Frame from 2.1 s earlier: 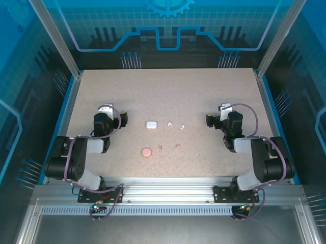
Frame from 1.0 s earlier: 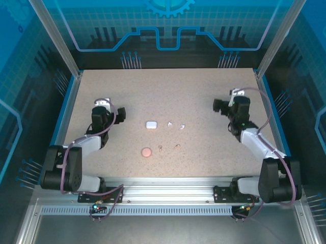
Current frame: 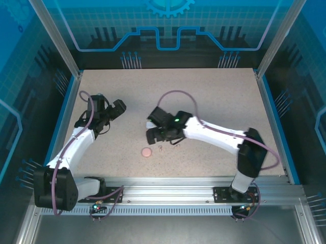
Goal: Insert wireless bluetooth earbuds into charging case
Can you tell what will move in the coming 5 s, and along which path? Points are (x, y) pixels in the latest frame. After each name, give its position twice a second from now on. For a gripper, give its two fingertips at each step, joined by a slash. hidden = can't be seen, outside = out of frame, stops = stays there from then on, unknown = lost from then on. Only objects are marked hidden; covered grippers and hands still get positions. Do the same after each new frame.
round pink charging case: (147, 152) (147, 152) (147, 152) (147, 152) (147, 152) (147, 152) (149, 146) (153, 130) (158, 114) (153, 114) (150, 115)
robot's left gripper: (106, 114)/(120, 104) (95, 114)/(107, 101) (96, 113)/(107, 100) (96, 113)/(107, 99) (97, 112)/(107, 98) (100, 112)/(110, 98) (102, 112)/(112, 98) (116, 119)/(124, 106) (134, 122)/(142, 115) (142, 117)/(146, 114) (144, 116)/(148, 113)
robot's right gripper: (152, 136)/(170, 133) (140, 149)/(155, 146) (140, 149)/(154, 148) (140, 151)/(154, 150) (141, 151)/(152, 151) (141, 151)/(152, 151) (143, 149)/(152, 148) (155, 119)/(163, 121) (156, 109)/(162, 114) (150, 109)/(155, 115) (147, 111)/(153, 117)

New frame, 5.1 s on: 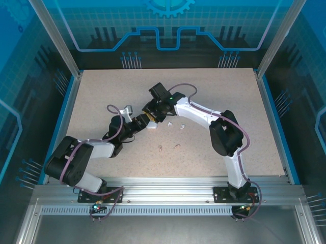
round pink charging case: (149, 115) (148, 115) (148, 115) (148, 115) (148, 116) (148, 116) (150, 114) (156, 113) (160, 114) stops
robot's left gripper: (145, 116)/(149, 114) (144, 115)/(147, 113) (144, 115)/(147, 113) (144, 115)/(146, 114) (144, 115)/(147, 113) (146, 115)/(148, 114) (147, 115)/(149, 115) (155, 111)/(156, 110) (159, 113)/(160, 113) stops
robot's right gripper: (146, 111)/(152, 117) (144, 109)/(150, 116) (144, 110)/(149, 116) (144, 110)/(149, 117) (144, 111)/(149, 117) (145, 110)/(151, 118) (162, 96)/(171, 108) (175, 111)/(186, 113) (166, 114)/(175, 112) (164, 114)/(172, 112) (171, 115)/(179, 114)

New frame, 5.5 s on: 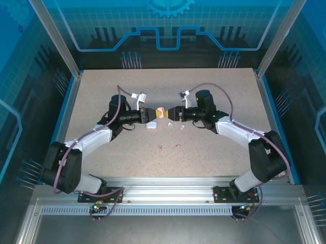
round pink charging case: (160, 113) (161, 113) (161, 112) (165, 111) (169, 110) (172, 116) (170, 117) (170, 117) (170, 117) (165, 117) (146, 106)
robot's left gripper: (159, 111)/(160, 111) (159, 111)/(160, 111) (159, 111)/(161, 111) (158, 111)/(162, 111) (155, 103)/(163, 105) (161, 114)/(166, 116) (167, 120)/(171, 122) (169, 121)/(171, 122) (169, 121)/(170, 121) (165, 120)/(167, 121) (147, 109)/(149, 110)
robot's right gripper: (166, 112)/(172, 112) (164, 113)/(168, 114) (164, 112)/(167, 112) (165, 111)/(165, 111) (174, 109)/(175, 109) (176, 114)/(177, 114) (173, 114)/(173, 114) (172, 115)/(172, 115) (173, 115)/(173, 115) (174, 109)/(181, 104) (174, 120)/(184, 119)

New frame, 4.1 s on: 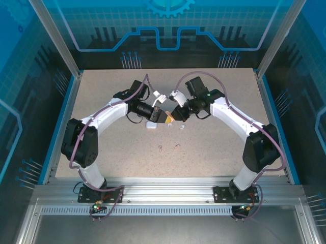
round pink charging case: (170, 117) (164, 117) (142, 103) (134, 93) (129, 87) (129, 87) (129, 87) (129, 87) (139, 92) (149, 96) (156, 98)
pink earbud: (160, 148) (160, 148) (160, 148) (160, 148) (160, 148) (160, 148) (160, 148) (162, 149) hidden hidden (167, 93)
robot's left gripper: (169, 121)/(170, 121) (163, 119)/(165, 121) (142, 102)/(145, 103) (130, 88)/(133, 89) (129, 87)/(132, 88) (128, 87)/(132, 88) (128, 87)/(132, 89) (129, 88)/(132, 89) (137, 91)/(140, 93) (151, 96)/(154, 99) (157, 97)/(160, 101)
robot's right gripper: (172, 115)/(174, 113) (177, 105)/(185, 101) (170, 127)/(181, 126) (161, 142)/(170, 141) (158, 145)/(165, 145) (159, 146)/(165, 146) (159, 145)/(163, 145) (162, 145)/(164, 144) (169, 122)/(172, 122) (178, 88)/(180, 88) (168, 85)/(170, 83)

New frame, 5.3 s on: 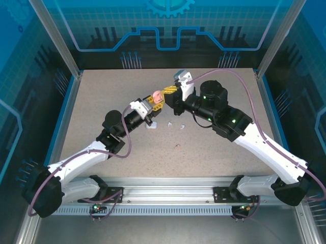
round pink charging case: (158, 97) (159, 97) (159, 98) (159, 98) (159, 98) (159, 97) (157, 98) (154, 99) (151, 100) stops
pink earbud: (161, 96) (158, 96) (157, 98) (158, 99) hidden hidden hidden hidden (148, 103) stops
robot's left gripper: (158, 95)/(161, 99) (158, 95)/(162, 98) (159, 96)/(162, 99) (159, 96)/(162, 100) (159, 97)/(162, 100) (159, 96)/(162, 99) (159, 96)/(162, 99) (154, 98)/(157, 100) (149, 100)/(152, 102) stops
robot's right gripper: (165, 89)/(166, 88) (161, 91)/(162, 91) (161, 92)/(162, 91) (161, 94)/(161, 93) (159, 97)/(161, 95) (154, 97)/(164, 89) (162, 86)/(175, 81) (188, 120)/(200, 124) (176, 140)/(186, 145) (172, 141)/(182, 147) (169, 138)/(179, 143)

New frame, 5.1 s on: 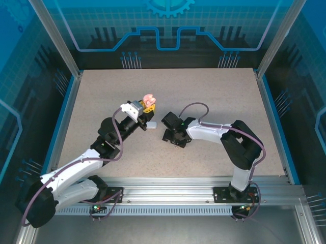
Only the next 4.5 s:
round pink charging case: (149, 101) (149, 101) (149, 102) (149, 102) (149, 102) (149, 102) (150, 102) (153, 102) (158, 100) (160, 101)
pink earbud: (148, 103) (148, 103) (148, 105) (148, 105) (148, 105) (148, 105) (149, 104) (152, 105) (157, 102) (159, 103)
pink earbud: (177, 146) (177, 146) (177, 146) (177, 146) hidden hidden hidden hidden (168, 90) (161, 97)
robot's left gripper: (148, 100)/(152, 102) (148, 100)/(152, 102) (149, 101)/(152, 104) (149, 101)/(152, 104) (149, 101)/(152, 103) (149, 101)/(152, 104) (149, 101)/(153, 104) (152, 101)/(155, 104) (158, 98)/(161, 101) (160, 99)/(163, 102)
robot's right gripper: (168, 137)/(179, 141) (170, 139)/(181, 138) (173, 143)/(180, 140) (173, 143)/(179, 141) (175, 144)/(181, 142) (176, 143)/(179, 142) (179, 139)/(180, 138) (184, 97)/(184, 97) (171, 83)/(172, 82) (165, 92)/(165, 91)

